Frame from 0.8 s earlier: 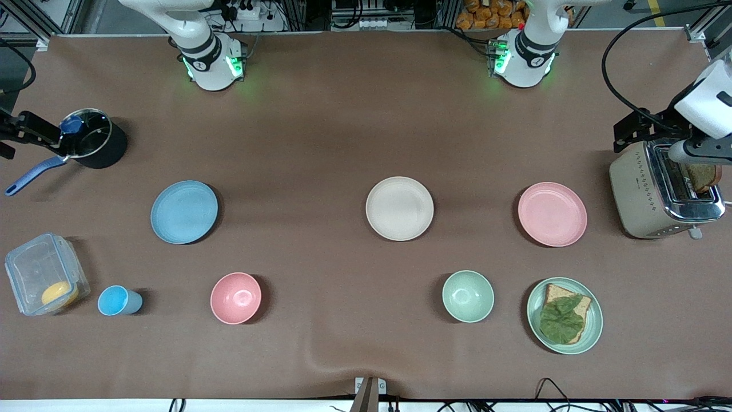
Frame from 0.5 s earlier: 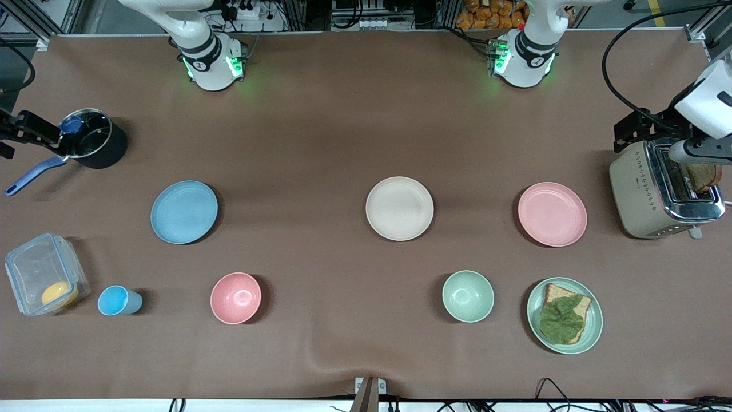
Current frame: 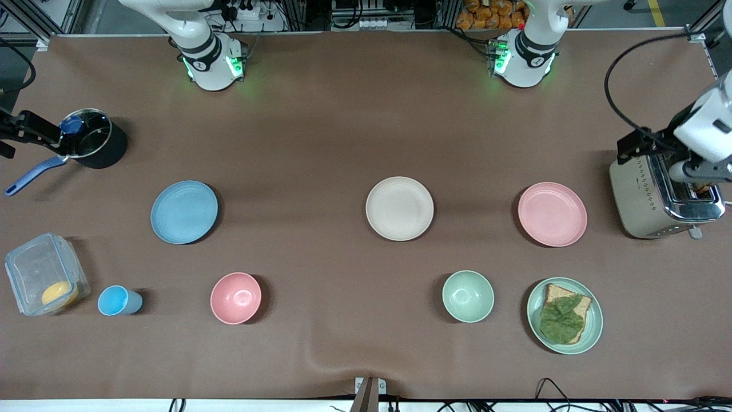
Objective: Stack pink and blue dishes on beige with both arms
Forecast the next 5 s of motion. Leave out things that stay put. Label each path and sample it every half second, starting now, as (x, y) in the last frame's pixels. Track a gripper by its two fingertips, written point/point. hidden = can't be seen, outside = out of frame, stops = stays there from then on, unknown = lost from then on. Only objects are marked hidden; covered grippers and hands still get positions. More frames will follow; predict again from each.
pink plate: (552, 214) (552, 214) (552, 214) (552, 214) (553, 214) (551, 215) (521, 217) (459, 206) (411, 203) (400, 209) (399, 208)
robot's left gripper: (620, 160)/(669, 162) (612, 206)/(650, 206) (591, 213)/(622, 213) (577, 215)/(604, 215) (579, 215)/(592, 215) (583, 216)/(584, 216) (559, 220)/(560, 220) (491, 211)/(492, 212) (435, 207)/(437, 207) (431, 215)/(432, 216) (430, 214)/(431, 215)
robot's right gripper: (15, 154)/(64, 151) (26, 153)/(74, 150) (26, 153)/(73, 150) (25, 153)/(72, 150) (25, 153)/(72, 150) (24, 153)/(71, 150) (23, 153)/(70, 150) (22, 153)/(69, 150) (49, 171)/(93, 168) (84, 199)/(120, 198) (115, 207)/(144, 209)

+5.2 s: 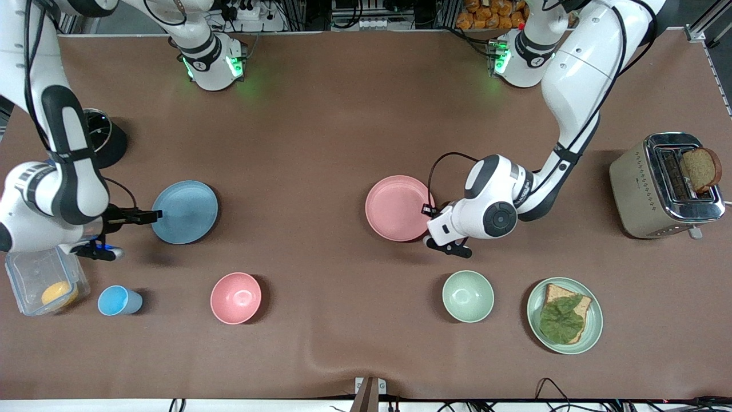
blue plate: (184, 212) (184, 212) (194, 209) (208, 206) (243, 202) (346, 209) (389, 209) (398, 208) stops
robot's left gripper: (430, 214)/(431, 214) (429, 213)/(431, 214) (420, 210)/(435, 214) (419, 219)/(448, 226) (471, 214)/(506, 219) (522, 194)/(563, 197) (564, 166)/(610, 165) (593, 153)/(640, 151) (602, 153)/(650, 151) stops
robot's right gripper: (135, 210)/(158, 213) (147, 213)/(165, 215) (149, 213)/(163, 214) (162, 203)/(163, 203) (211, 199)/(212, 199) (317, 201)/(318, 201) (361, 197)/(363, 198) (366, 194)/(371, 194) (338, 206)/(363, 208) (245, 227)/(279, 225) (155, 231)/(192, 228)

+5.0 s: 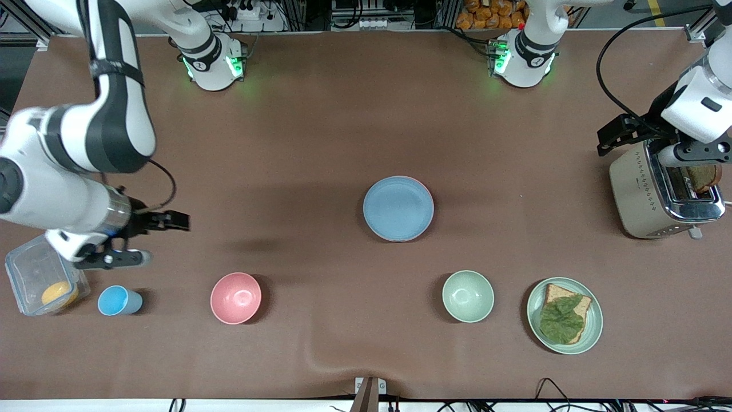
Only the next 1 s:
robot's right gripper: (152, 230)/(190, 227) (79, 210)/(128, 206) (15, 178)/(62, 176)

